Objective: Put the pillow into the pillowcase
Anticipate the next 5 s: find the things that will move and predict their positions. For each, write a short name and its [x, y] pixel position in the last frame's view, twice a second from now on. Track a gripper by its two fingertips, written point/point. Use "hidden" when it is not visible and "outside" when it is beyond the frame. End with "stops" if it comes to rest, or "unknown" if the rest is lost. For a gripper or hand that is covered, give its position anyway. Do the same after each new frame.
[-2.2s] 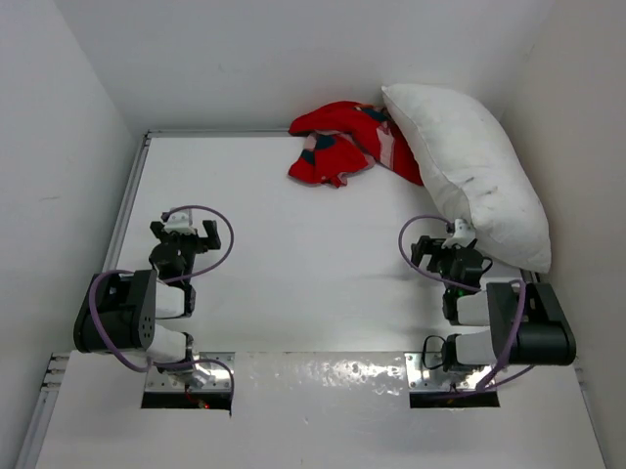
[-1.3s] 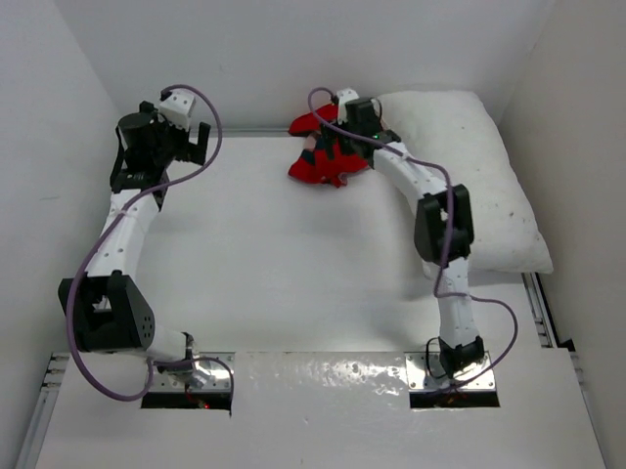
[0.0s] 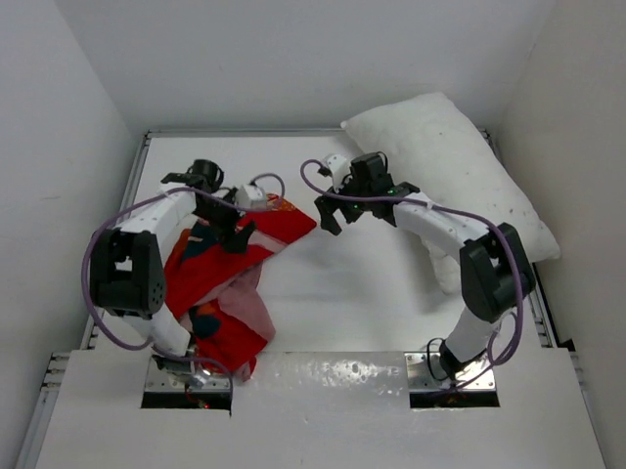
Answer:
white pillow: [451, 190] [451, 190] [451, 190] [451, 190] [451, 190] [451, 190] [451, 190] [451, 190] [451, 190] [450, 195] [440, 216]
red patterned pillowcase: [225, 278] [221, 276] [252, 227] [292, 174] [267, 205] [245, 231] [246, 222] [248, 203] stops
robot's left gripper: [235, 227]/[246, 251] [214, 267]/[218, 276] [230, 177]/[231, 180] [271, 131]/[272, 134] [183, 170]/[208, 162] [232, 207]/[243, 234] [221, 258]/[221, 260] [192, 250]/[199, 285] [264, 233]/[265, 257] [264, 233]/[265, 235] [241, 162]/[243, 164]
robot's right gripper: [320, 227]/[341, 204] [282, 225]/[299, 214] [304, 194]/[305, 194] [362, 16]/[364, 16] [305, 125]/[332, 127] [282, 222]/[307, 205] [299, 237]/[299, 237] [303, 135]/[331, 133] [358, 137]/[392, 129] [401, 176]/[406, 174] [384, 258]/[397, 242]

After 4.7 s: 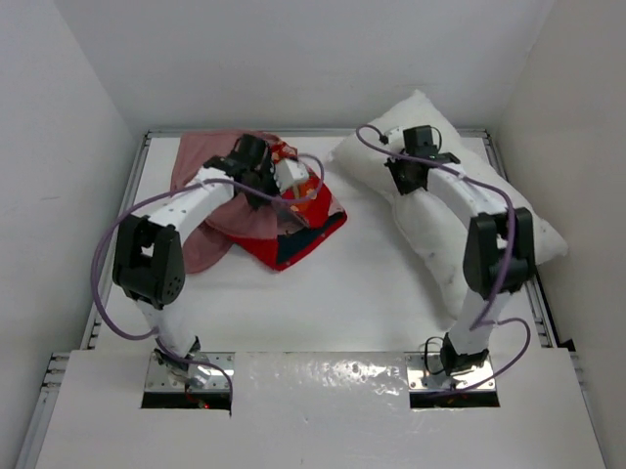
white pillow: [450, 199] [433, 227] [425, 239] [425, 241] [432, 248] [431, 246] [430, 246] [430, 256] [387, 264] [363, 256] [363, 254]
red patterned pillowcase: [250, 199] [246, 205] [243, 209] [243, 209] [244, 214] [246, 211] [246, 209] [245, 207] [243, 207] [238, 207] [237, 206]
robot's left gripper: [267, 201]/[268, 203] [237, 185]/[238, 187] [254, 222]/[251, 245] [252, 232]/[253, 254] [256, 183]/[257, 185] [275, 148]/[276, 149] [274, 146]/[275, 147] [269, 142]/[271, 143] [278, 142]/[279, 143] [254, 145]/[263, 153] [238, 217]/[243, 221]
robot's right gripper: [399, 189]/[400, 189] [369, 228]/[389, 205] [364, 131]/[391, 128] [363, 169]/[384, 169] [385, 163]/[386, 163] [331, 203]/[332, 201] [372, 144]/[399, 143] [364, 193]/[365, 193] [318, 201]/[318, 201] [274, 199]/[274, 198] [288, 206]/[288, 206]

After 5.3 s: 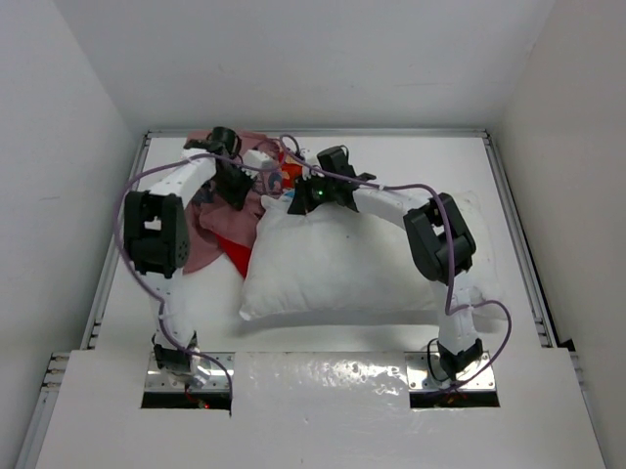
white pillow: [366, 256] [369, 260] [372, 262] [376, 268] [378, 274] [375, 269] [372, 247] [372, 244] [372, 244] [377, 237] [359, 174]
red patterned pillowcase: [237, 205] [231, 209] [230, 210] [234, 213] [235, 217] [234, 217] [231, 211] [233, 209] [229, 205] [225, 200] [212, 196]
robot's left gripper: [240, 206]/[242, 208] [221, 234]/[222, 237] [237, 207]/[243, 224] [258, 228]/[259, 229] [260, 197]/[261, 198] [268, 207]/[268, 209] [271, 207]/[272, 209] [257, 192]/[266, 209] [231, 234]/[239, 244] [239, 236]/[240, 237] [233, 218]/[233, 221]
robot's right gripper: [290, 214]/[291, 213] [296, 218]/[297, 218] [297, 215]/[298, 214] [295, 217]/[313, 208] [303, 235]/[319, 211] [292, 234]/[292, 234] [316, 181]/[317, 181] [325, 171]/[354, 159] [287, 253]/[297, 217] [289, 233]/[290, 232] [286, 177]/[287, 177]

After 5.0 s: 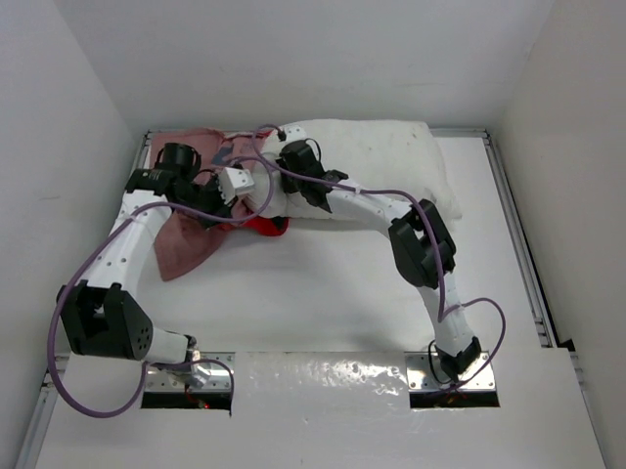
white pillow: [358, 172] [355, 162] [356, 166] [361, 165] [368, 159] [366, 167] [359, 186] [353, 191] [338, 255] [317, 285] [317, 285]
red patterned pillowcase: [211, 195] [204, 192] [207, 195] [209, 195] [233, 189] [235, 204] [217, 221] [215, 221] [209, 221] [203, 205] [204, 205]
robot's left gripper: [233, 220]/[234, 222] [231, 218]/[238, 239] [231, 192]/[250, 200] [259, 183]/[260, 184] [287, 188]/[287, 190] [283, 163]/[283, 164] [246, 155]/[257, 161] [250, 161]/[264, 166] [270, 173]/[271, 174] [276, 160]/[283, 167] [282, 177]/[283, 178]
robot's right gripper: [287, 176]/[288, 176] [285, 190]/[286, 190] [283, 195]/[284, 195] [284, 194]/[285, 194] [300, 155]/[301, 155] [287, 187]/[288, 187] [269, 202]/[291, 187] [296, 176]/[318, 163] [295, 205]/[296, 204] [294, 165]/[321, 151] [293, 200]/[310, 193]

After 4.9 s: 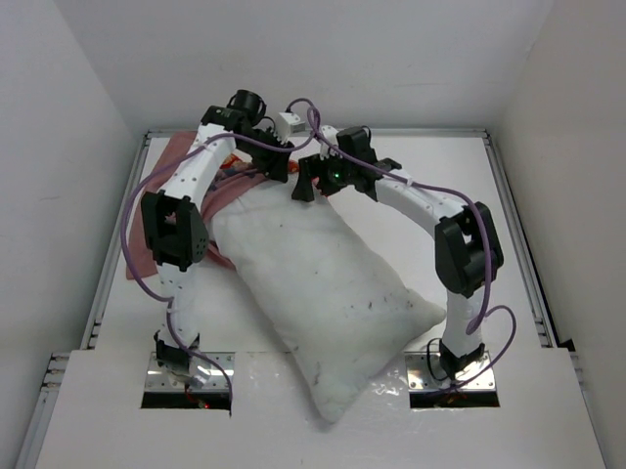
white pillow: [317, 285] [317, 284] [313, 274] [327, 263] [329, 248] [329, 246] [325, 243] [319, 239] [319, 231] [315, 240] [313, 244]
red patterned pillowcase: [203, 205] [205, 203] [207, 198] [227, 187] [225, 184] [223, 184] [223, 181] [222, 178] [225, 178] [218, 181] [213, 181]
robot's left gripper: [284, 174]/[289, 180] [283, 163]/[285, 164] [306, 163]/[306, 165] [305, 181]/[305, 182] [278, 169]/[279, 172] [208, 196]/[220, 201] [220, 190]/[221, 191] [256, 170]/[257, 171] [271, 186]/[273, 195] [267, 138]/[272, 145] [298, 147]/[305, 154]
robot's right gripper: [293, 196]/[315, 187] [297, 205]/[297, 205] [285, 179]/[286, 178] [312, 163]/[313, 163] [329, 159]/[352, 157] [273, 213]/[297, 184] [268, 223]/[280, 206] [269, 163]/[270, 163] [270, 165]/[278, 163] [289, 164]/[293, 162] [322, 162]/[345, 160]

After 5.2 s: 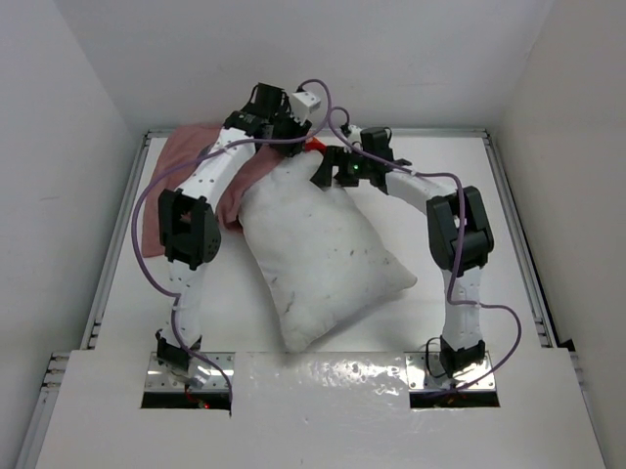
white pillow: [313, 244] [308, 247] [297, 247] [327, 241] [335, 234] [336, 233] [323, 234] [300, 222] [294, 222] [291, 229] [278, 236]
red patterned pillowcase: [211, 180] [216, 178] [245, 167] [276, 162] [279, 159] [280, 158] [283, 159] [278, 150] [264, 150] [253, 152] [258, 152]
robot's left gripper: [293, 143]/[301, 150] [298, 146]/[299, 147] [326, 142]/[326, 144] [331, 171]/[331, 173] [289, 147]/[299, 166] [272, 170]/[286, 190] [276, 172]/[278, 174] [302, 150]/[303, 152] [302, 177]/[303, 181] [292, 180]/[299, 197] [279, 163]/[287, 189]
robot's right gripper: [310, 183]/[328, 183] [312, 186]/[312, 185] [293, 160]/[294, 159] [337, 156]/[338, 156] [354, 166]/[371, 164] [341, 198]/[371, 190] [311, 225]/[340, 206] [308, 193]/[310, 192] [343, 165]/[344, 165] [294, 193]/[302, 193] [325, 191]/[326, 190]

